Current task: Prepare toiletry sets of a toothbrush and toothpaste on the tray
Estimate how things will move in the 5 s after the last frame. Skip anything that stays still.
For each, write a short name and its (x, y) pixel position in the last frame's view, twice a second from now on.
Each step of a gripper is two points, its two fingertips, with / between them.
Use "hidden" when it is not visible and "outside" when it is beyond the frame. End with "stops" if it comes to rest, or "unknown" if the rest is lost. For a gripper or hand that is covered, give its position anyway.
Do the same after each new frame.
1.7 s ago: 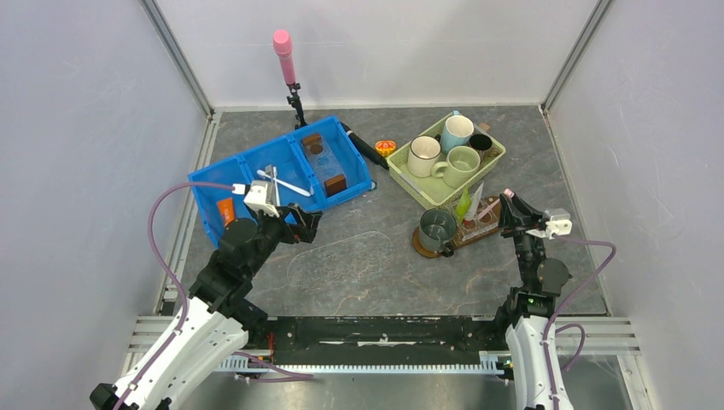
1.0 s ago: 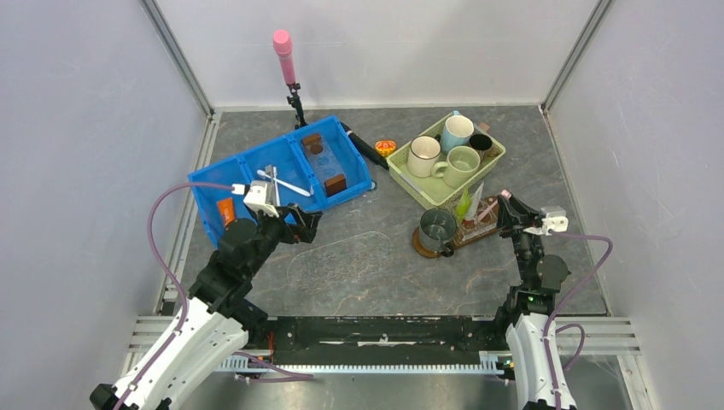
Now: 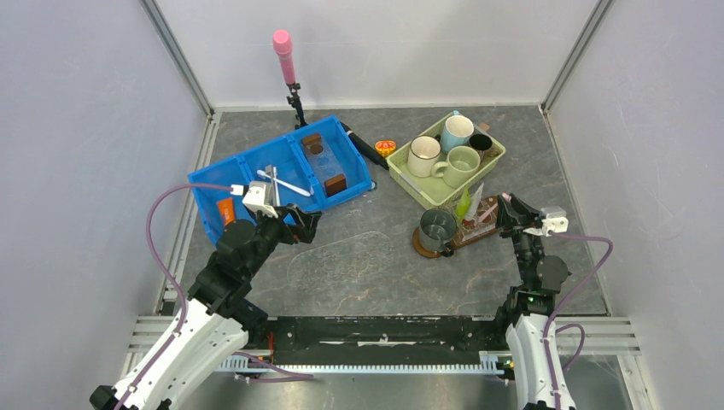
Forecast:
blue compartment bin: (279, 179) (279, 179) (279, 179) (279, 179) (279, 179) (279, 180) (276, 182) (270, 187) stops
grey toothbrush: (277, 193) (277, 193) (277, 193) (277, 193) hidden hidden (274, 196) (267, 200) stops
white toothbrush: (284, 183) (284, 183) (284, 183) (284, 183) hidden hidden (281, 186) (275, 191) stops
clear holder with brown ends: (324, 164) (324, 164) (324, 164) (324, 164) (324, 164) (324, 164) (321, 167) (316, 173) stops
robot's left gripper: (290, 207)/(319, 211) (290, 207)/(319, 211) (290, 207)/(319, 211) (291, 207)/(320, 211) (289, 196)/(320, 192) (278, 183)/(305, 172) (280, 168)/(301, 158) (258, 164)/(282, 155) (250, 181)/(269, 175) (255, 194)/(271, 189) (258, 199)/(271, 194)
robot's right gripper: (499, 194)/(509, 193) (502, 194)/(519, 192) (505, 201)/(531, 202) (524, 178)/(566, 182) (526, 147)/(569, 152) (499, 160)/(540, 159) (501, 167)/(544, 164) (499, 170)/(542, 165) (497, 173)/(539, 167) stops

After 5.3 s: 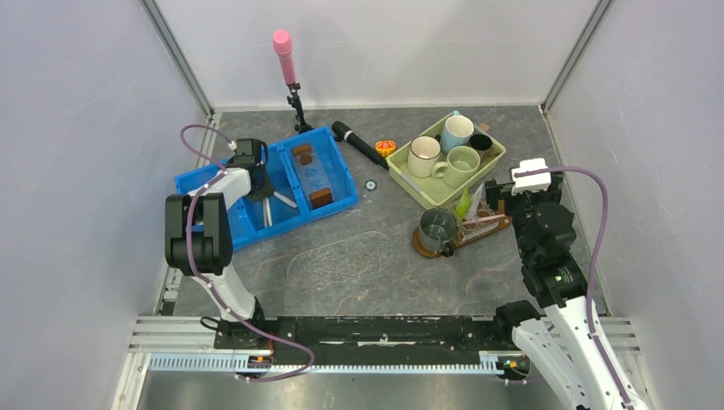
grey toothbrush: (266, 199) (267, 199) (263, 189) (258, 176) (248, 157) (304, 159) (363, 181) (373, 194) (391, 194) (399, 193) (404, 193)
robot's left gripper: (261, 198)/(267, 196) (260, 195)/(265, 193) (260, 198)/(266, 197) (261, 195)/(263, 194) (262, 175)/(263, 175) (308, 155)/(309, 156) (363, 184)/(364, 185) (398, 203)/(398, 205) (404, 200)/(405, 202) (409, 198)/(410, 199) (409, 196)/(410, 198)
robot's right gripper: (493, 177)/(534, 171) (492, 178)/(533, 171) (492, 178)/(532, 171) (491, 178)/(532, 170) (485, 177)/(525, 167) (463, 166)/(500, 147) (437, 174)/(462, 153) (426, 181)/(445, 163) (423, 185)/(435, 172) (423, 184)/(429, 177) (423, 183)/(426, 180)

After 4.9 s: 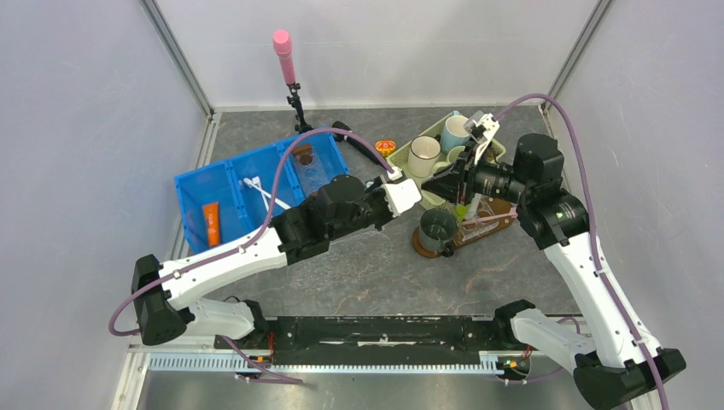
grey toothbrush: (400, 193) (422, 194) (463, 196) (485, 206) (485, 219) (480, 226) (478, 229) stops
robot's left gripper: (409, 196)/(409, 197) (395, 175)/(415, 209) (331, 169)/(363, 187) (285, 190)/(318, 193) (277, 185)/(311, 187) (277, 184)/(311, 185) (277, 184)/(311, 185) (277, 183)/(311, 185) (277, 183)/(310, 185) (275, 183)/(309, 184) (270, 181)/(305, 182)
robot's right gripper: (423, 183)/(426, 180) (431, 181)/(435, 178) (473, 187)/(478, 184) (493, 202)/(498, 199) (489, 214)/(495, 212) (484, 214)/(490, 212) (481, 215)/(486, 213) (479, 215)/(485, 214) (477, 217)/(487, 213) (477, 201)/(510, 189) (467, 165)/(503, 154)

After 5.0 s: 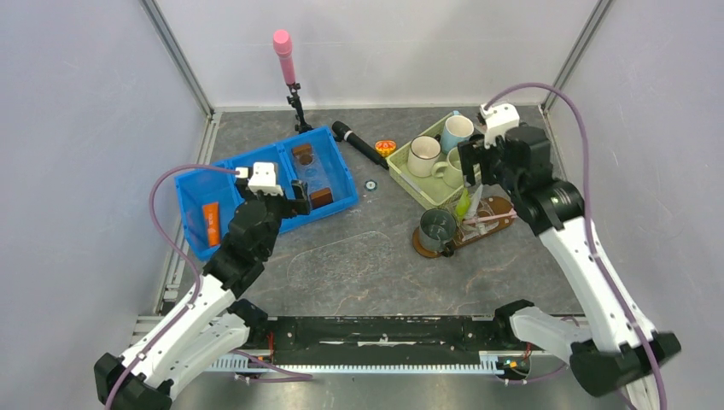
small dark brown mug: (480, 145) (480, 145) (480, 145) (480, 145) (480, 145) (479, 147) (479, 150) (485, 146) (499, 149) (505, 167) (506, 182)
robot's right gripper: (465, 163)/(502, 152) (473, 147)/(506, 143) (482, 150)/(499, 144) (488, 150)/(499, 139) (485, 153)/(492, 141) (481, 156)/(485, 146) (476, 157)/(476, 157) (482, 147)/(482, 147) (497, 142)/(497, 142) (504, 167)/(504, 167) (503, 187)/(503, 187)

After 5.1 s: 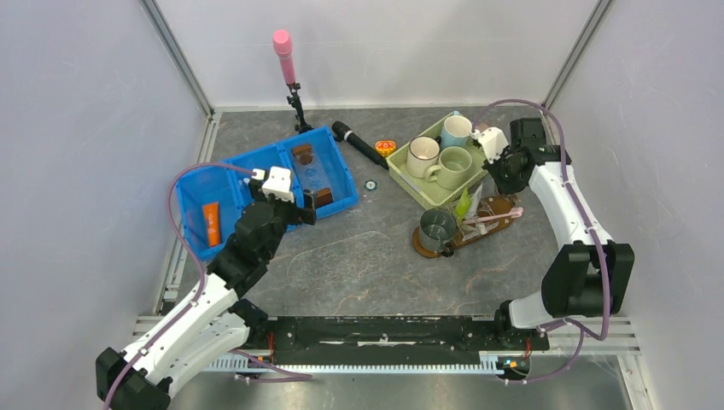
small dark brown mug: (506, 185) (502, 192) (500, 195) stops
robot's left gripper: (281, 186)/(314, 192) (282, 185)/(316, 193) (283, 186)/(317, 193) (283, 185)/(316, 193) (283, 185)/(316, 193) (283, 185)/(316, 193) (282, 185)/(316, 192) (282, 187)/(315, 193) (284, 180)/(318, 183) (281, 175)/(315, 175) (267, 188)/(302, 185)
robot's right gripper: (502, 190)/(502, 190) (497, 203)/(497, 203) (497, 203)/(497, 203) (495, 205)/(496, 204) (494, 206)/(498, 202) (492, 201)/(501, 193) (499, 178)/(515, 166) (517, 153)/(559, 140) (533, 167)/(578, 171) (529, 169)/(575, 173) (523, 167)/(570, 168)

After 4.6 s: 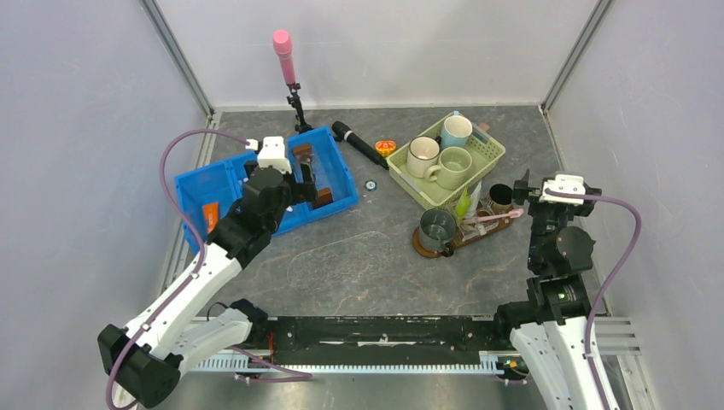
light green mug: (451, 169) (451, 169) (451, 169) (451, 169) (451, 169) (451, 169) (451, 171) (455, 159) (447, 149) (408, 172) (383, 204)
robot's left gripper: (278, 176)/(312, 175) (266, 190)/(301, 187) (261, 195)/(295, 186) (264, 189)/(299, 183) (261, 192)/(296, 189) stops
robot's right gripper: (528, 168)/(574, 172) (518, 168)/(564, 168) (489, 170)/(534, 161) (474, 135)/(515, 123) (471, 150)/(497, 143) (462, 165)/(476, 162) (467, 164)/(468, 164) (473, 152)/(475, 152) (474, 132)/(477, 131) (427, 143)/(429, 142) (390, 192)/(392, 191)

